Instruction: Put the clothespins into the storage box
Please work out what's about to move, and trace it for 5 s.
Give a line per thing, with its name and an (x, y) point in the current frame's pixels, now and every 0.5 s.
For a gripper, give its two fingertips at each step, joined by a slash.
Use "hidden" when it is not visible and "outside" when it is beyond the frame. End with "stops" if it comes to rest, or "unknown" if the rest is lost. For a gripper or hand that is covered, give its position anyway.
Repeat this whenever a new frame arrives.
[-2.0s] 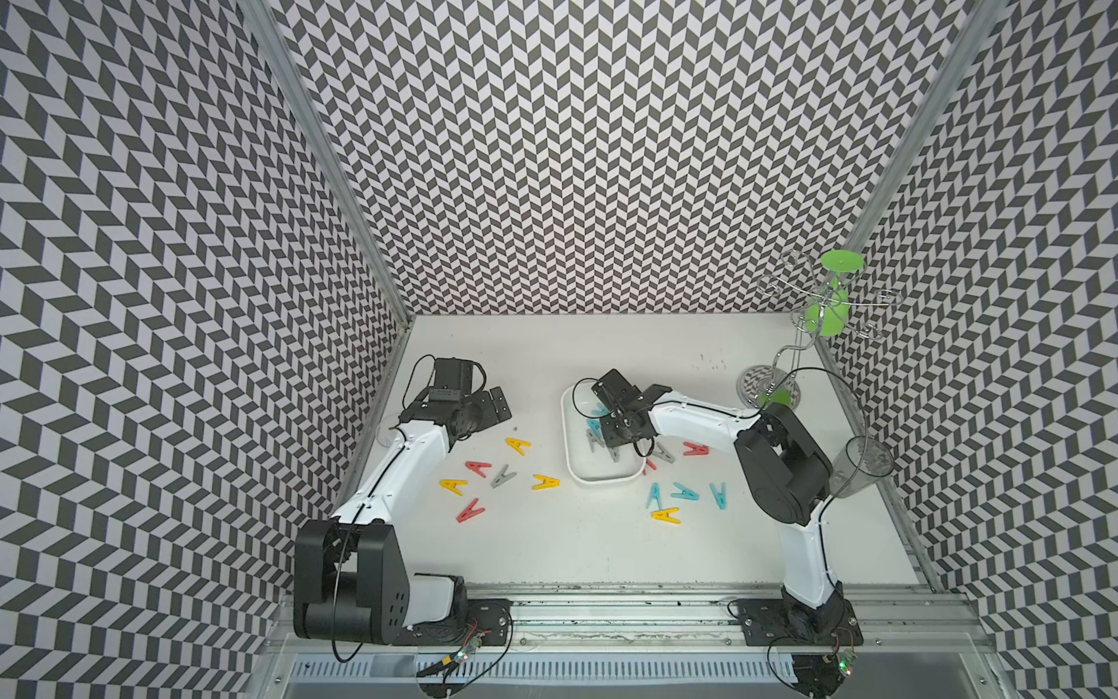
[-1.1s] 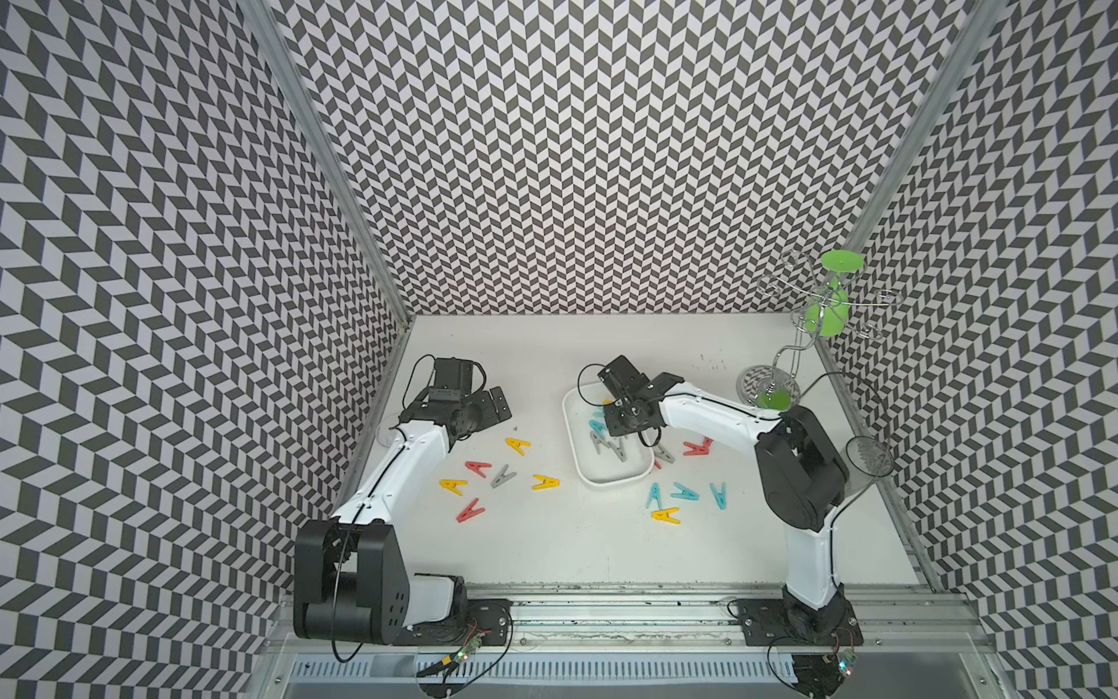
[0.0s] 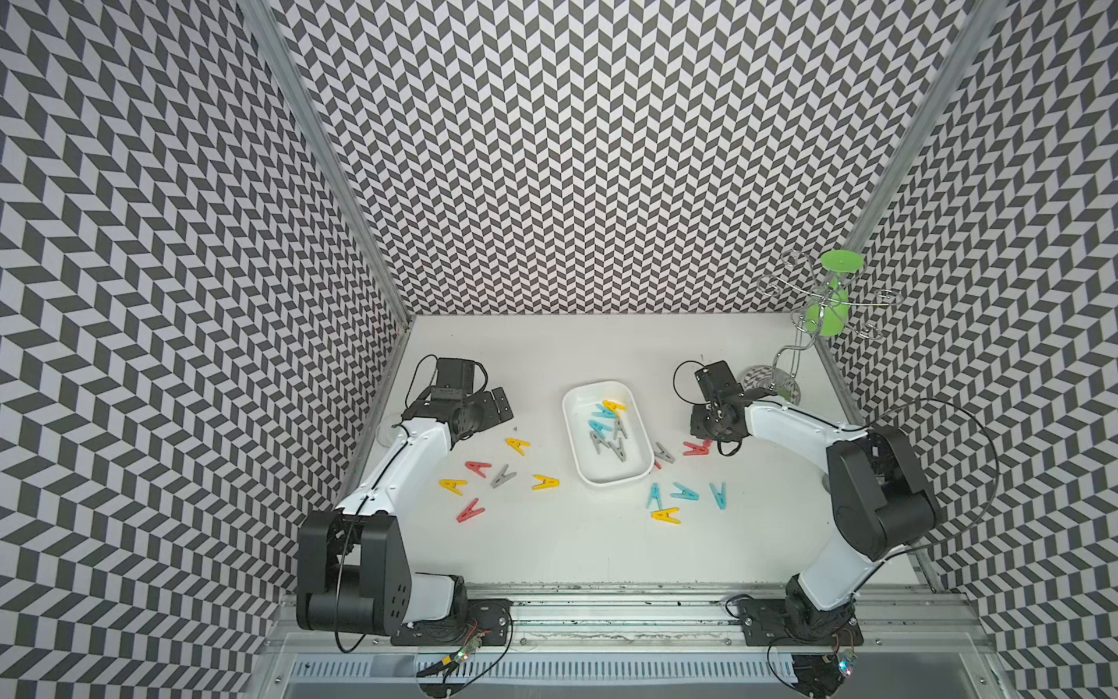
red clothespin: (706, 440) hidden hidden hidden (609, 458) (607, 469) (602, 463) stops
robot's right gripper: (702, 428)/(712, 429) (703, 433)/(710, 434) (700, 433)/(702, 434) (639, 410)/(642, 410) (599, 445)/(602, 444) (599, 461)/(601, 460) (593, 452)/(596, 451) (585, 440)/(593, 436) (641, 421)/(654, 420) (683, 437)/(696, 437) (685, 446)/(693, 445)

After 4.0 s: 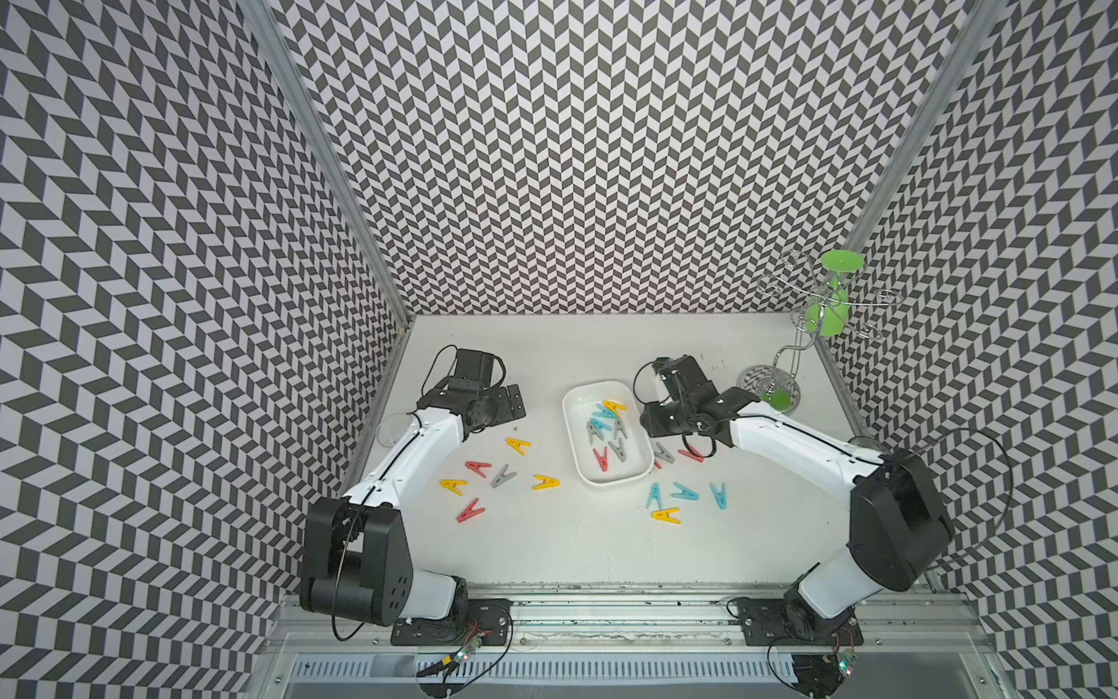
red clothespin: (692, 453) (692, 450) (692, 447) (692, 444) (638, 424) (589, 439) (587, 450) stops
robot's right gripper: (641, 421)/(654, 420) (683, 437)/(696, 437) (685, 446)/(693, 445) (690, 434)/(692, 434) (622, 403)/(624, 402) (587, 432)/(589, 432) (585, 445)/(586, 444) (586, 441)/(593, 440) (621, 416)/(629, 416) (663, 437)/(671, 436) (656, 446)/(665, 444)

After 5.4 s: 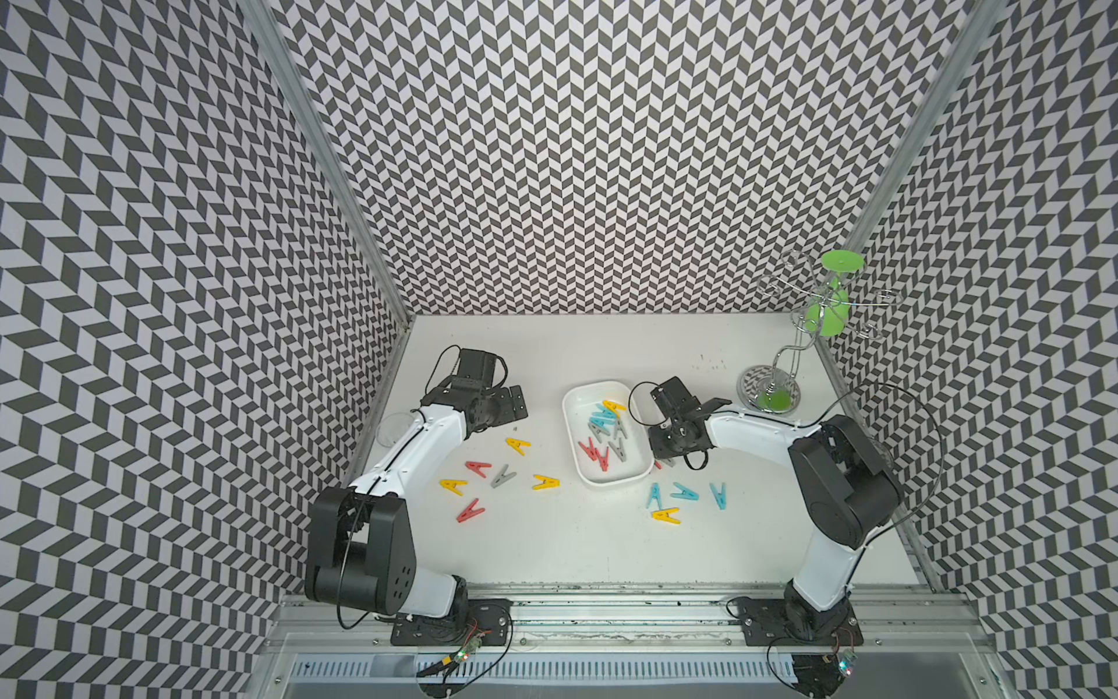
grey clothespin: (667, 456) (668, 445) (637, 416) (586, 432) stops
robot's right gripper: (659, 447)/(663, 447) (673, 430)/(675, 429) (631, 395)/(633, 395) (583, 426)/(584, 425) (579, 421)/(581, 421) (581, 419)/(584, 418) (593, 400)/(601, 399) (669, 442)/(682, 441) (660, 473)/(674, 470) (653, 470)/(665, 467) (654, 462)/(657, 461)

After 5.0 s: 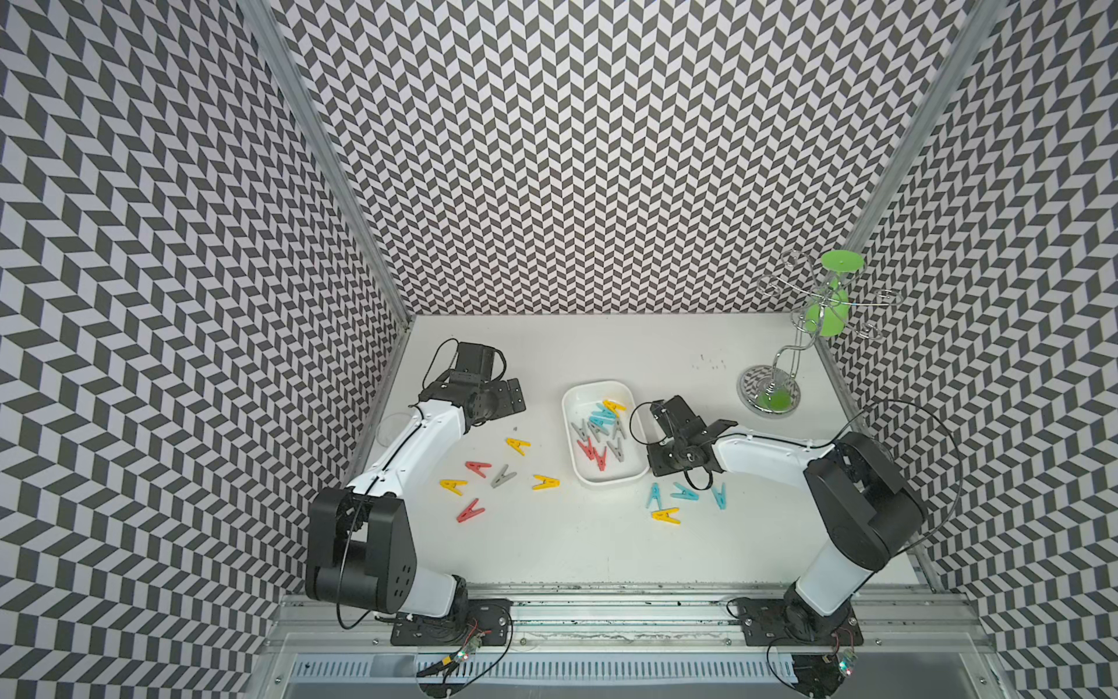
red clothespin: hidden hidden (613, 428) hidden hidden (611, 454) stops
teal clothespin: (718, 496) (718, 496) (718, 496) (718, 496) (718, 496) (718, 496) (718, 496) (718, 496) (718, 496) (719, 490) (701, 447)
robot's right gripper: (653, 462)/(657, 461) (670, 431)/(672, 431) (618, 432)/(620, 431) (621, 463)/(622, 463) (620, 469)/(622, 468) (610, 455)/(618, 451) (673, 438)/(685, 437) (722, 479)/(734, 481) (718, 485)/(726, 486) (721, 488)/(724, 488) (708, 428)/(710, 428)

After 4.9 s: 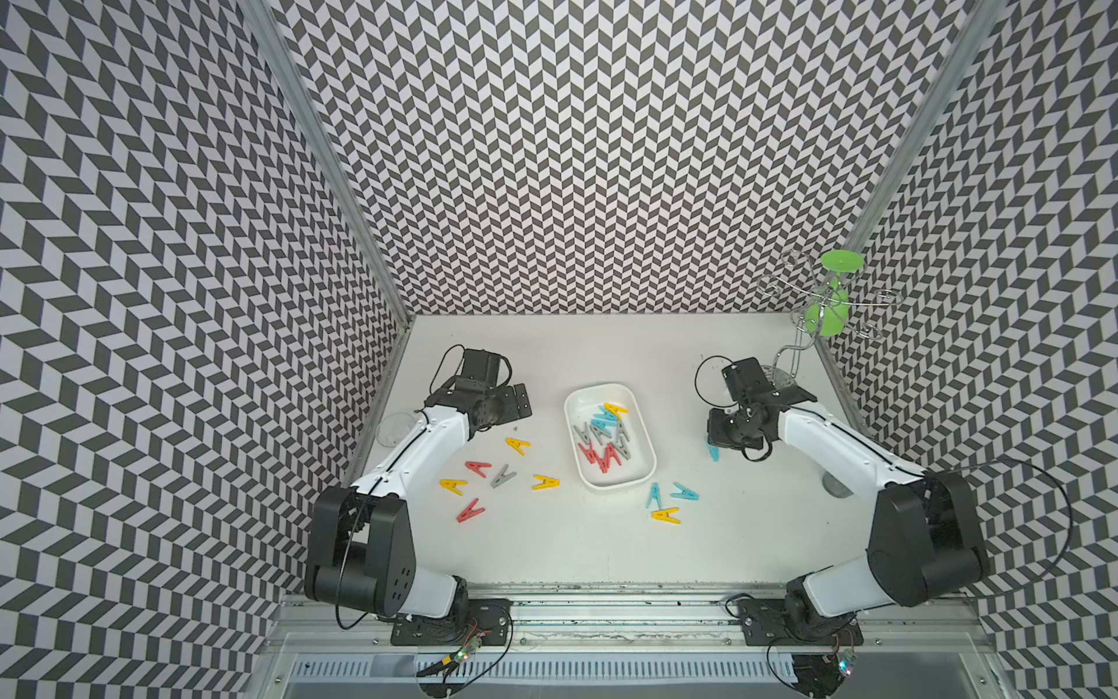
teal clothespin: (713, 449) (625, 430) (606, 446) (597, 446) stops
teal clothespin: (685, 493) (685, 493) (685, 493) (685, 493) (685, 493) (685, 493) (685, 493) (685, 493) (684, 493) (683, 494) (682, 468)
robot's right gripper: (714, 439)/(715, 439) (626, 417)/(628, 417) (607, 435)/(608, 435) (598, 437)/(599, 436) (597, 431)/(598, 431) (596, 431)/(601, 430) (601, 407)/(612, 406) (679, 459)/(694, 459) (676, 489)/(690, 488) (677, 490)/(683, 489) (682, 471)/(683, 471)

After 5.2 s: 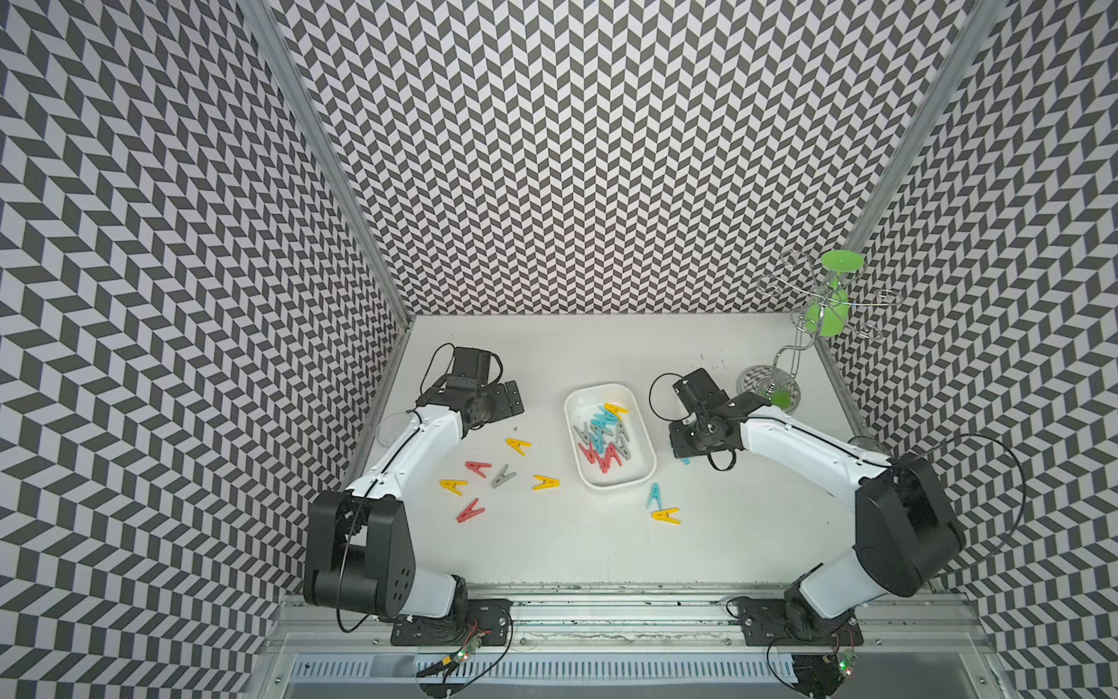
teal clothespin: (681, 454) (644, 431) (628, 447) stops
robot's left gripper: (477, 412)/(517, 400) (477, 409)/(517, 397) (477, 414)/(517, 401) (477, 414)/(517, 401) (479, 414)/(520, 402) (501, 440)/(529, 432) (515, 456)/(531, 452) (514, 455)/(528, 451) (517, 450)/(522, 449) (524, 428)/(525, 427) (593, 400)/(594, 400)
robot's right gripper: (681, 444)/(682, 444) (634, 424)/(635, 424) (631, 438)/(632, 438) (627, 434)/(633, 432) (639, 417)/(651, 415) (674, 435)/(685, 434) (670, 434)/(681, 433) (670, 430)/(681, 429) stops

